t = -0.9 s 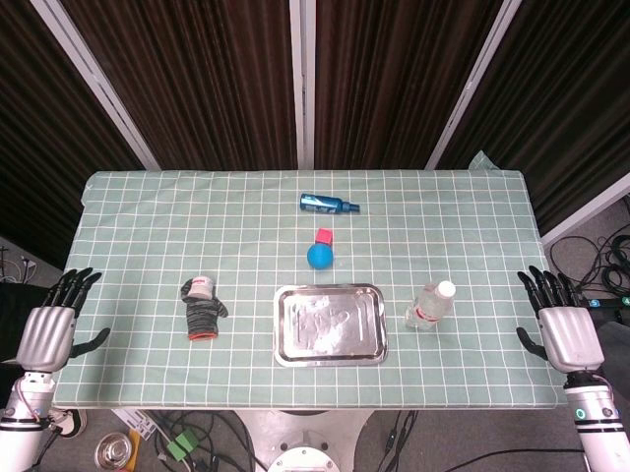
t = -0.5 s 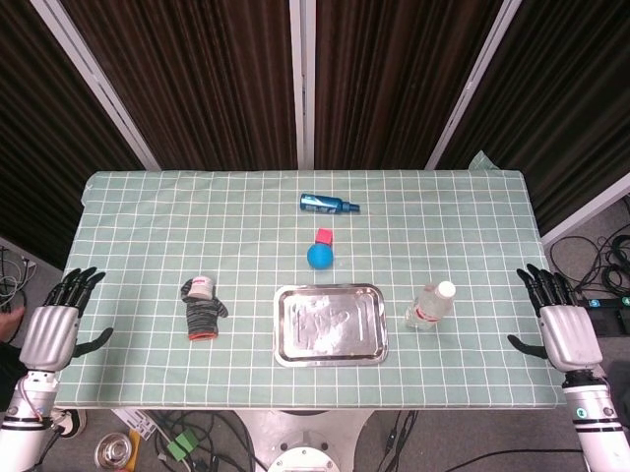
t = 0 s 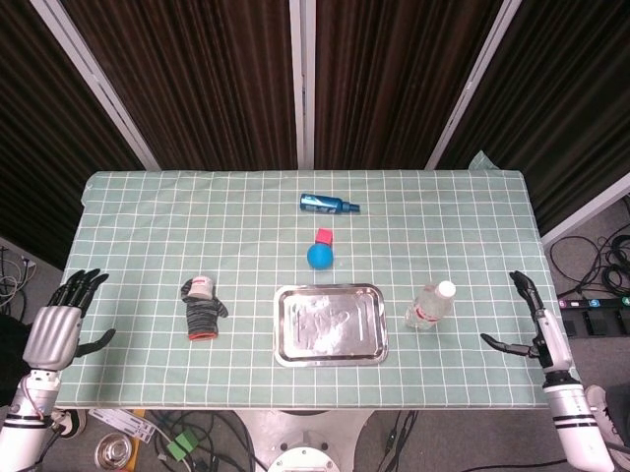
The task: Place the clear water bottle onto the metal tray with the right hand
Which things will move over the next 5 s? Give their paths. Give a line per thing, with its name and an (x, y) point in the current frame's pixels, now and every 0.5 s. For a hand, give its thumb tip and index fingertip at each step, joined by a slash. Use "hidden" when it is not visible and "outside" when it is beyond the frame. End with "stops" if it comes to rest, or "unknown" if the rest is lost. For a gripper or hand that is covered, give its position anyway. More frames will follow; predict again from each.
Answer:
clear water bottle: (430, 306) (430, 306) (429, 300) (421, 273) (423, 266) (417, 269) (395, 271) (381, 270) (399, 273) (388, 293) (350, 312)
left hand: (114, 330)/(108, 274) (106, 327)/(99, 272) (102, 328)/(95, 272) (105, 328)/(98, 272) (105, 328)/(98, 272) (107, 329)/(101, 274) (108, 329)/(101, 274) (109, 330)/(102, 275) (112, 332)/(105, 277) (106, 335)/(99, 279) (100, 337)/(91, 281)
right hand: (481, 334)/(510, 273) (436, 329)/(450, 270) (409, 316)/(413, 272) (396, 286)/(403, 257) (398, 278)/(406, 254) (393, 281)/(400, 258) (372, 284)/(379, 260) (359, 284)/(366, 259) (376, 287)/(383, 262) (366, 305)/(372, 279) (333, 327)/(335, 298)

